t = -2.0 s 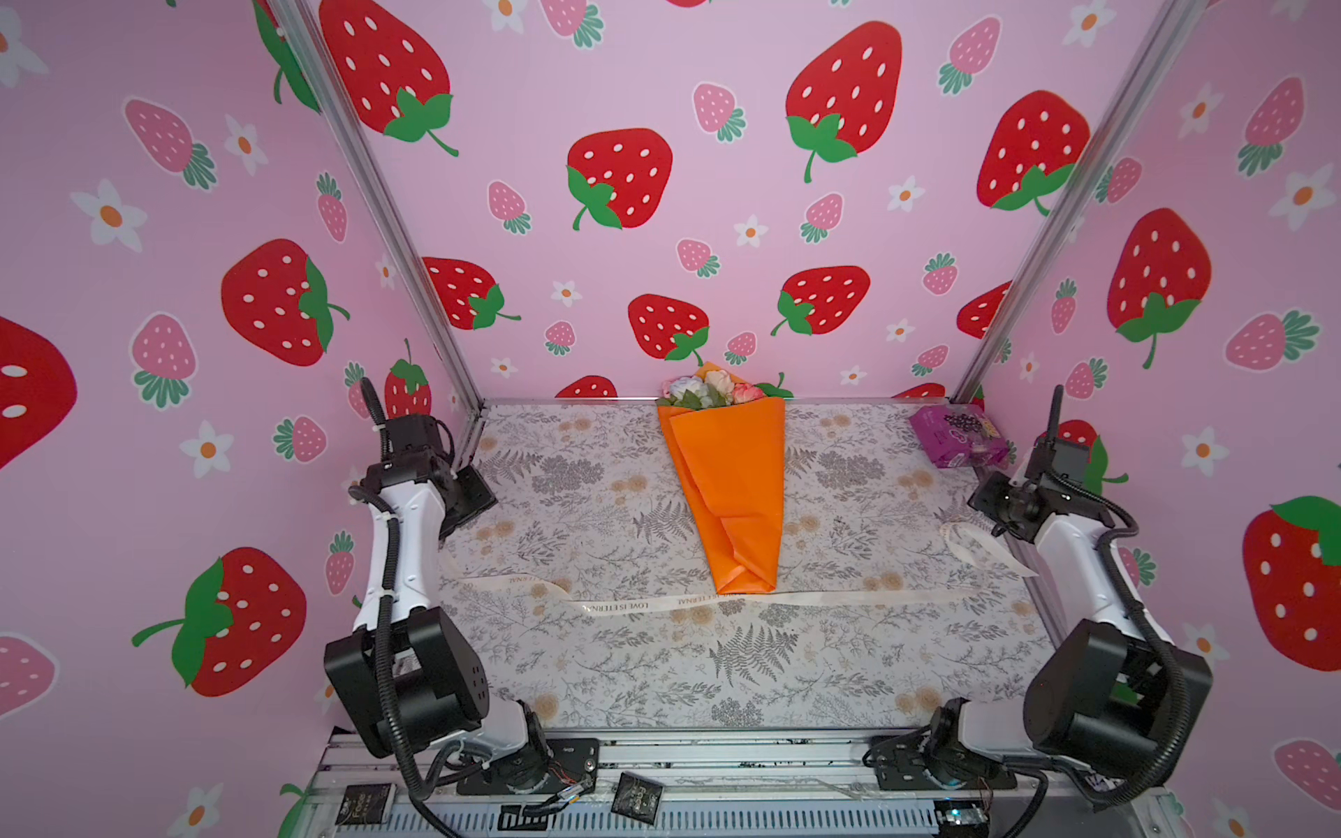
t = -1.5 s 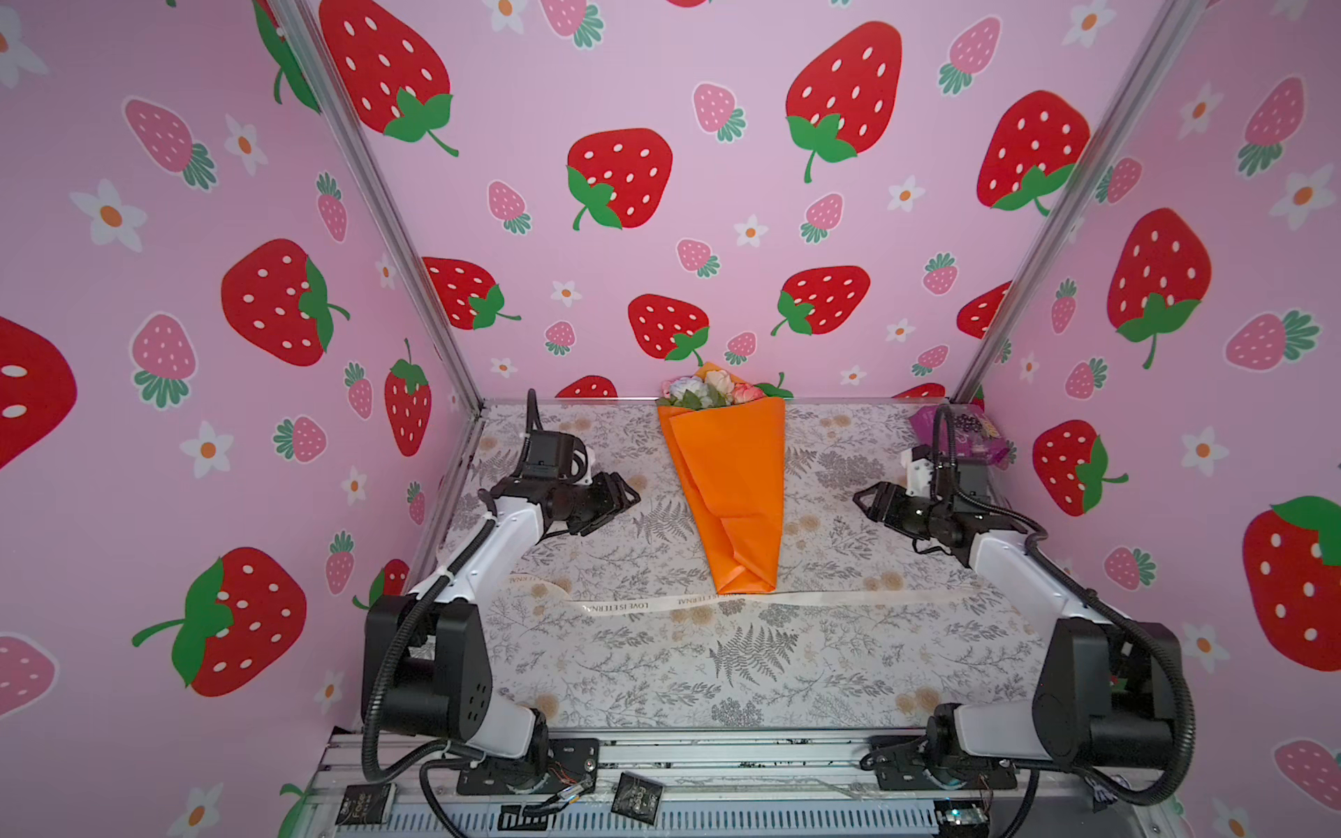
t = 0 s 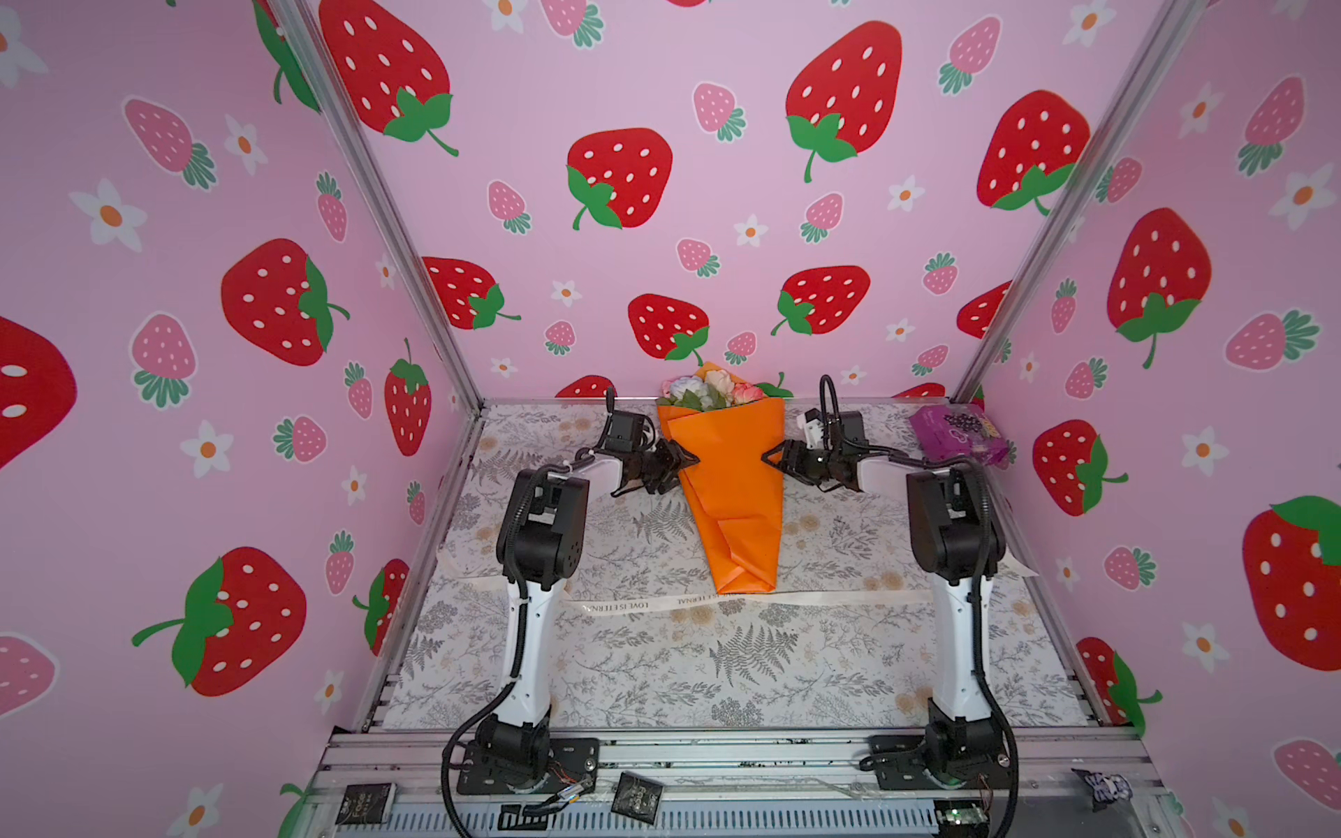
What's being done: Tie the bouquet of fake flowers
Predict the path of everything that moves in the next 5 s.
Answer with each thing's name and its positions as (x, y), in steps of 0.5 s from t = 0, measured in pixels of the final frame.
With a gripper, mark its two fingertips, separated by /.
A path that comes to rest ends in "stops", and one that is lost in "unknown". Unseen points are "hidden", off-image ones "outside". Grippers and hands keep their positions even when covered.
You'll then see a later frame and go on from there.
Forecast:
orange-wrapped flower bouquet: (727, 469) (728, 469) (731, 466) (733, 465) (739, 520) (745, 574) (745, 571) (744, 557) (747, 551) stops
cream ribbon: (744, 597) (744, 597) (744, 597) (744, 597) (744, 597) (744, 597) (744, 585) (744, 576) stops
robot's left gripper: (684, 475)/(697, 460) (697, 464)/(705, 453) (703, 456)/(704, 455) (703, 450)/(704, 450) (706, 496)/(706, 495) (711, 557)/(711, 557) (711, 543)/(712, 542) (710, 533)/(710, 532) (695, 531)/(700, 527) (700, 528)/(700, 528) (689, 531)/(702, 521)
robot's right gripper: (765, 457)/(780, 467) (753, 449)/(763, 457) (754, 452)/(755, 453) (760, 447)/(760, 447) (770, 493)/(770, 493) (777, 560)/(777, 560) (774, 545)/(774, 545) (772, 533)/(772, 533) (782, 533)/(783, 534) (780, 525)/(780, 525) (781, 521)/(789, 526)

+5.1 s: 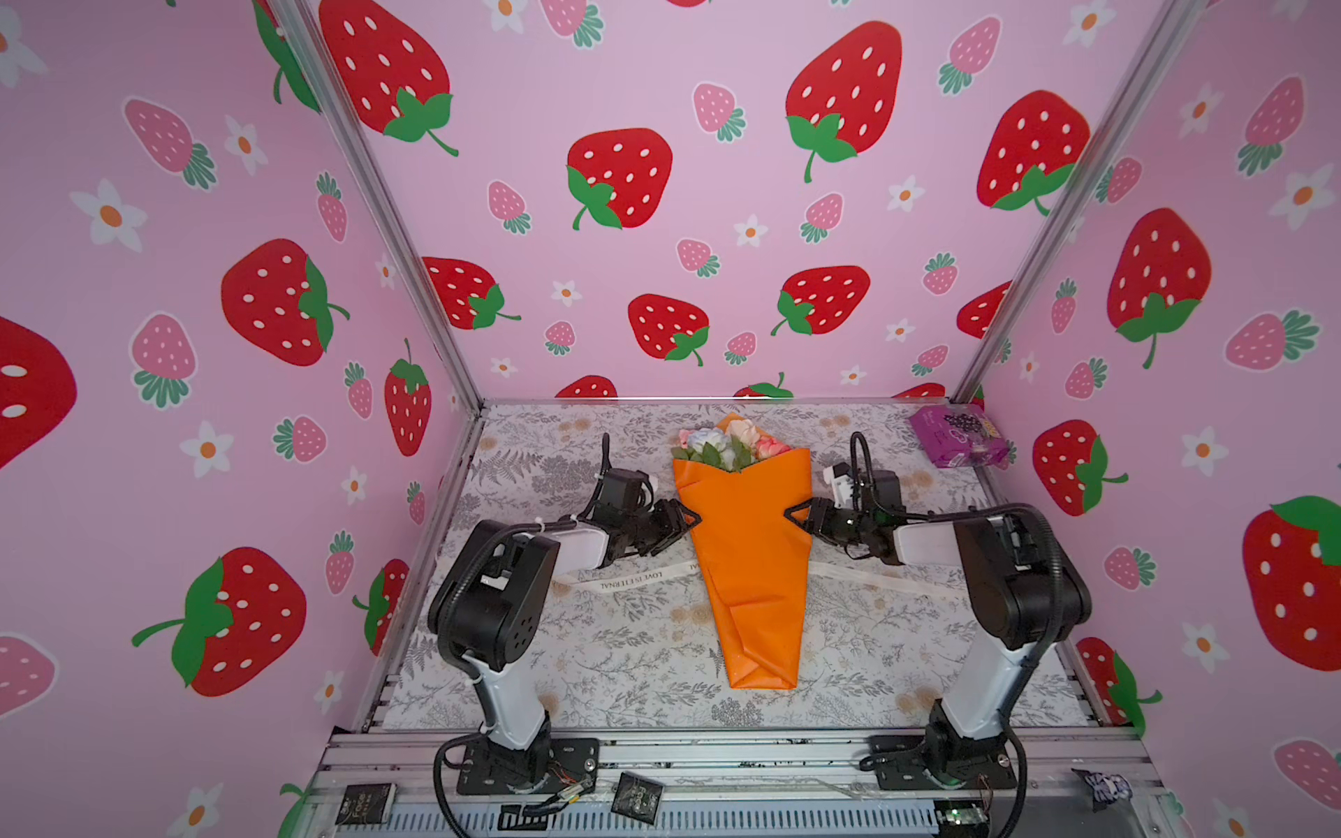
cream ribbon: (744, 570) (744, 570) (744, 570) (744, 570) (745, 570) (748, 570) (751, 570) (746, 555) (722, 544) (712, 562) (713, 576)
robot's left gripper: (680, 532)/(697, 520) (585, 558)/(610, 536) (535, 593)/(559, 564) (534, 579)/(548, 562) (554, 562)/(554, 562) (566, 551)/(566, 551) (569, 542)/(569, 542) (613, 511)/(613, 511) (651, 509)/(651, 509) (644, 512)/(644, 512) (715, 495)/(715, 495)
robot's right gripper: (788, 513)/(800, 522) (846, 522)/(869, 537) (875, 531)/(905, 548) (900, 546)/(935, 567) (951, 579)/(980, 608) (968, 575)/(991, 598) (969, 567)/(969, 567) (883, 459)/(883, 459) (696, 486)/(696, 486) (665, 551)/(666, 551) (768, 517)/(784, 514)

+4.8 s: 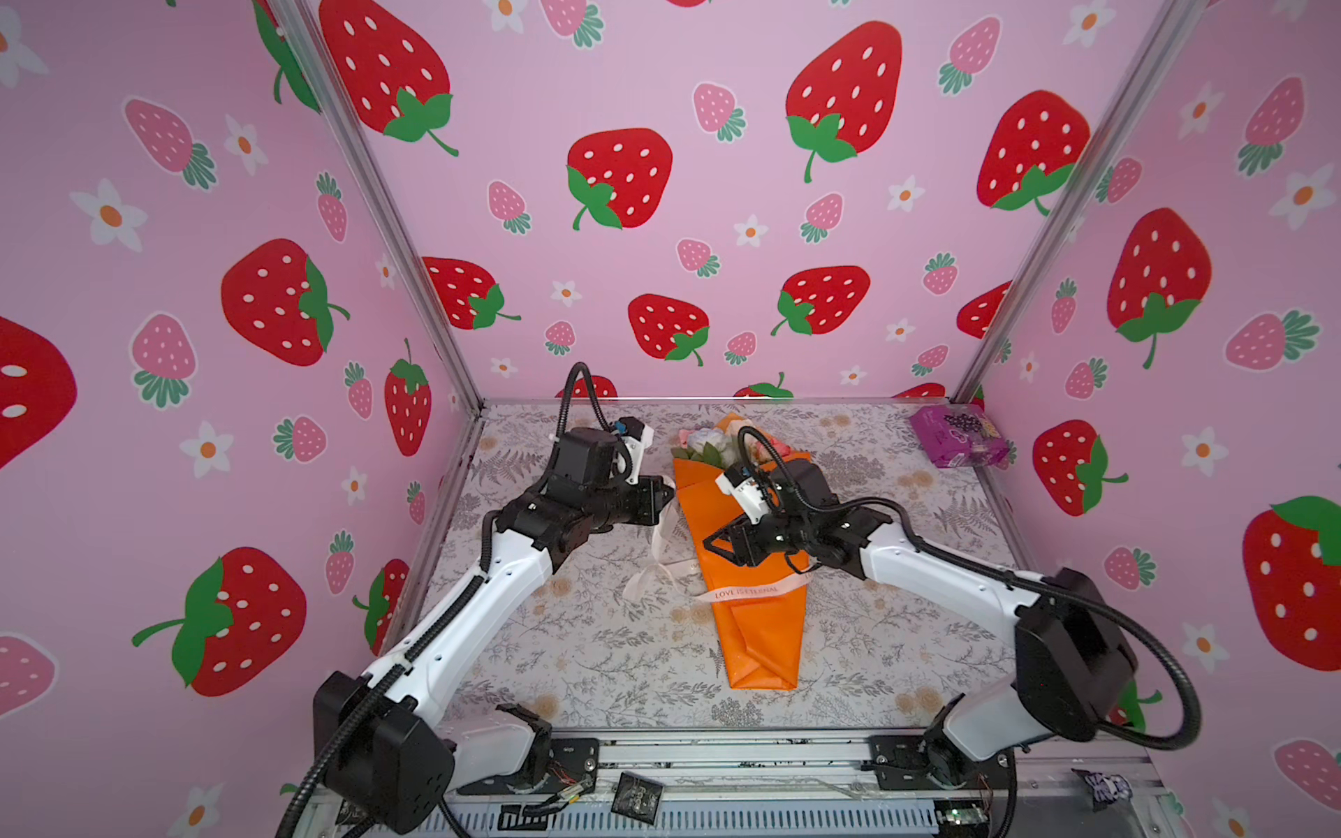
robot's left gripper: (675, 497)/(675, 497) (768, 536)/(768, 536) (764, 544)/(764, 544) (765, 541)/(765, 541) (730, 510)/(737, 515) (740, 546)/(754, 557) (739, 573)/(755, 589) (733, 584)/(749, 604) (739, 596)/(739, 596) (747, 572)/(747, 572) (742, 564)/(742, 564)
robot's right gripper: (708, 547)/(721, 539) (806, 536)/(829, 529) (761, 552)/(779, 523) (749, 543)/(757, 526) (775, 525)/(775, 525) (776, 517)/(776, 517) (779, 527)/(779, 527) (783, 532)/(783, 532) (783, 529)/(783, 529) (779, 534)/(779, 534) (796, 524)/(810, 526)

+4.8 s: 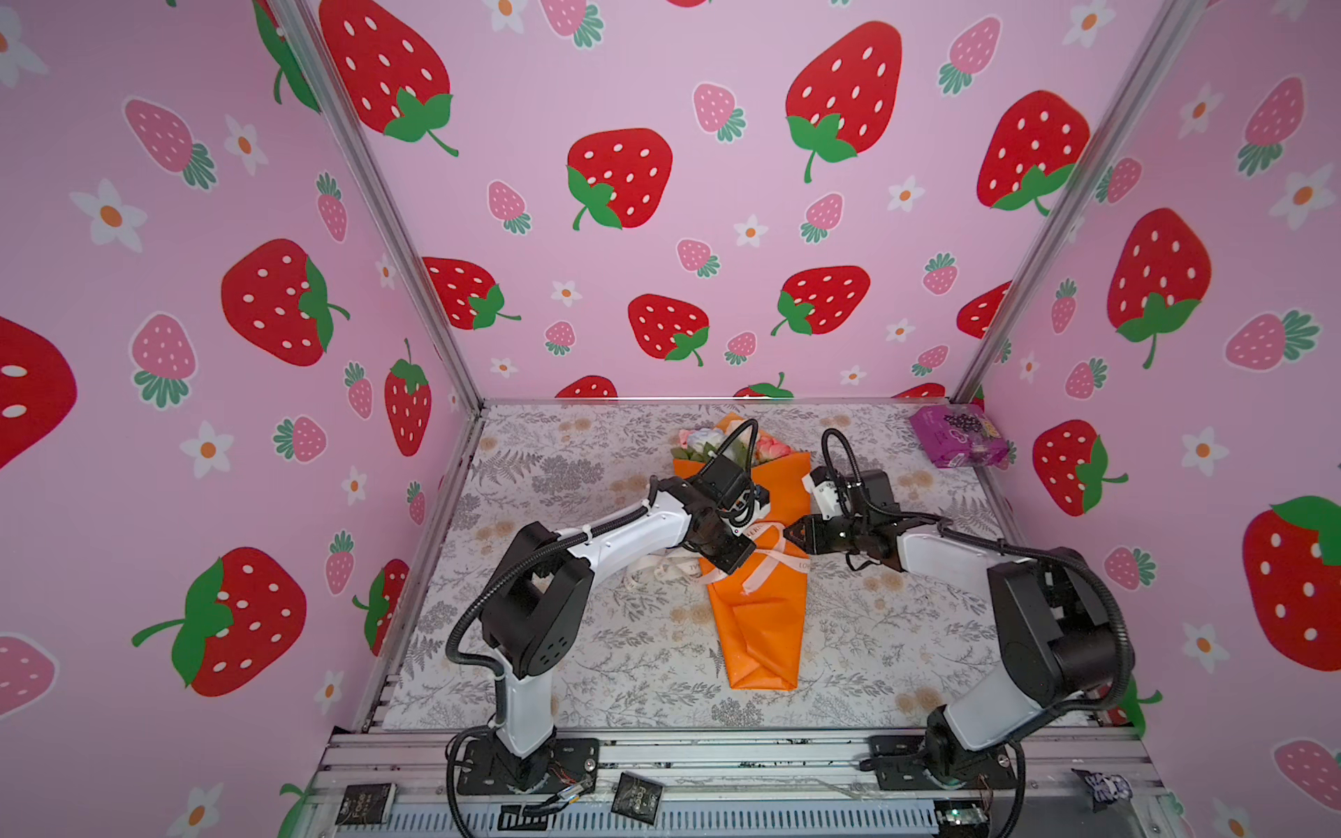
robot's left gripper: (742, 562)/(742, 562) (741, 558)/(741, 558) (741, 558)/(741, 558) (742, 559)/(742, 559) (744, 560)/(744, 560) (752, 561)/(752, 561) (749, 562)/(754, 564) (688, 541)/(714, 549) (612, 581)/(637, 576) (630, 575)/(630, 575) (616, 547)/(616, 547)
robot's right gripper: (785, 534)/(794, 534) (788, 562)/(799, 565) (760, 574)/(772, 578) (762, 569)/(769, 572) (774, 566)/(774, 567) (797, 605)/(802, 606) (796, 596)/(797, 596) (806, 580)/(806, 580) (806, 577)/(806, 577) (816, 577)/(816, 577) (870, 567)/(870, 567)

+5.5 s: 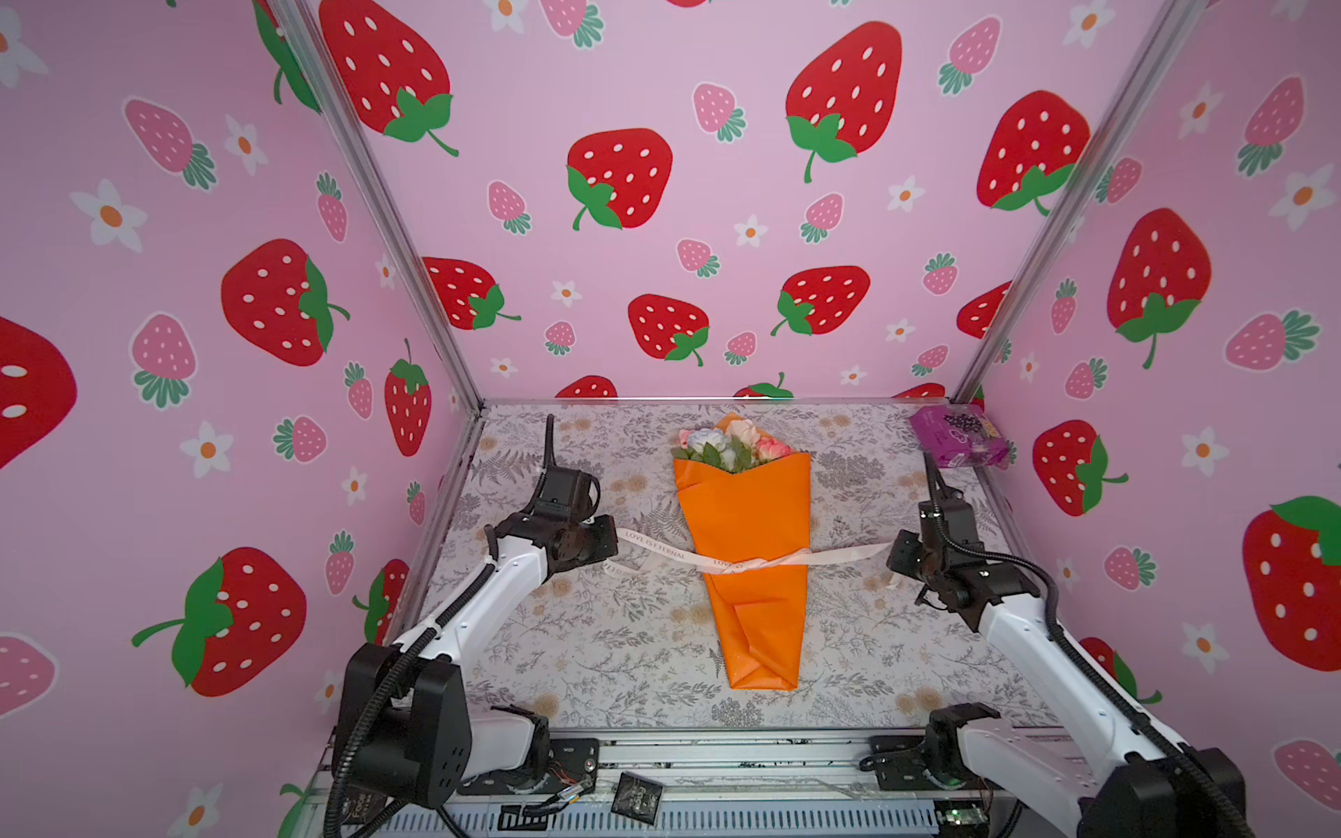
robot's left gripper: (606, 543)/(606, 543) (563, 551)/(563, 551) (519, 581)/(519, 581) (495, 591)/(495, 591) (488, 583)/(488, 583) (501, 565)/(516, 542) (570, 560)/(589, 542) (639, 604)/(662, 583) (644, 589)/(663, 560) (634, 577)/(658, 553) (623, 563)/(654, 546)
robot's right gripper: (909, 550)/(909, 550) (963, 538)/(963, 538) (995, 550)/(995, 550) (1015, 545)/(1015, 545) (1017, 538)/(1018, 538) (953, 501)/(979, 519) (804, 524)/(809, 525) (852, 553)/(867, 564) (889, 568)/(906, 591) (909, 542)/(938, 559) (926, 513)/(964, 527)

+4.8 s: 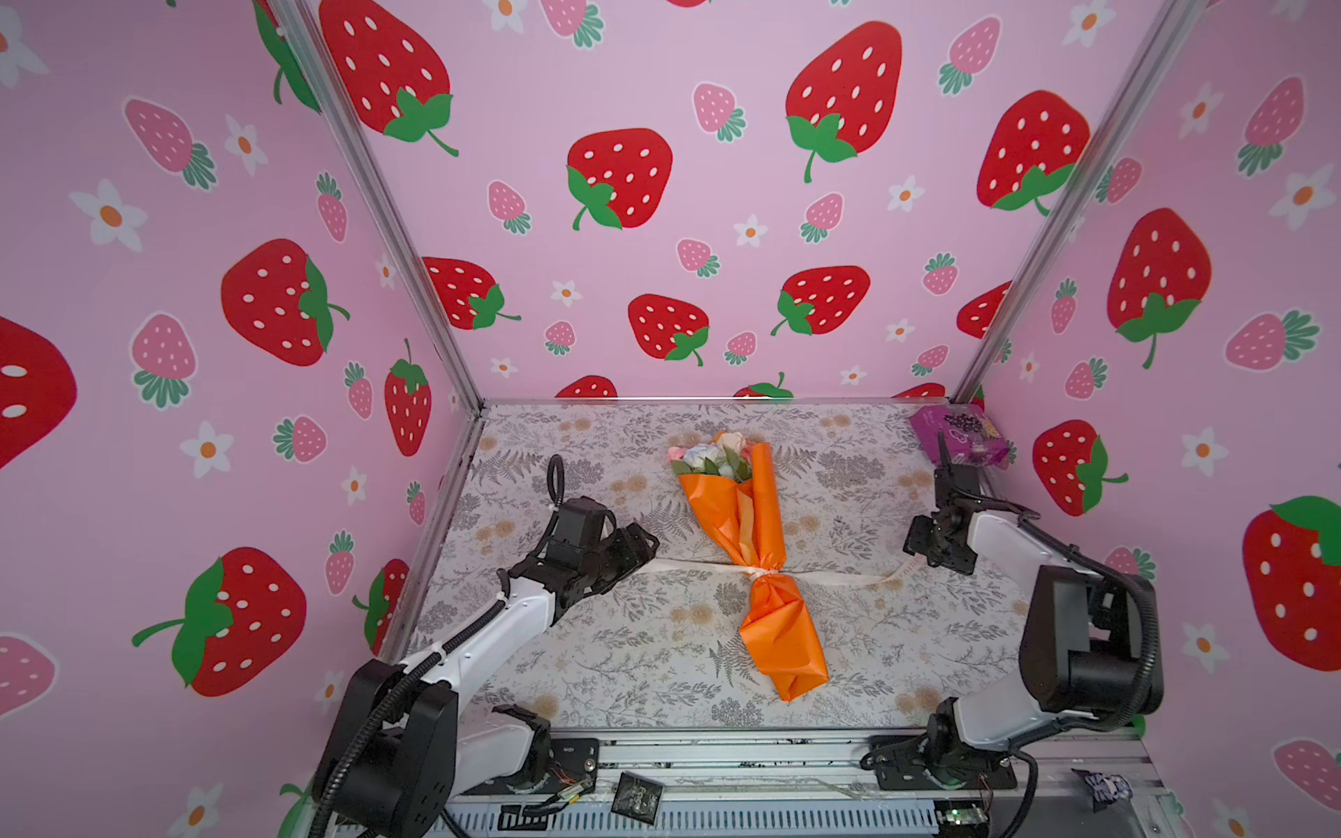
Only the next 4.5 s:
robot's left gripper: (628, 562)/(656, 543) (617, 562)/(651, 547) (612, 565)/(646, 550) (620, 580)/(652, 561) (628, 591)/(655, 566) (634, 599)/(661, 572) (668, 580)/(689, 549) (696, 568)/(701, 560) (686, 564)/(686, 564) (678, 567)/(678, 567)
robot's right gripper: (914, 545)/(948, 560) (924, 522)/(960, 538) (896, 558)/(925, 576) (909, 563)/(913, 565) (927, 548)/(927, 548) (925, 538)/(925, 538) (917, 543)/(918, 543) (919, 540)/(919, 540) (940, 539)/(940, 540) (933, 529)/(933, 529)

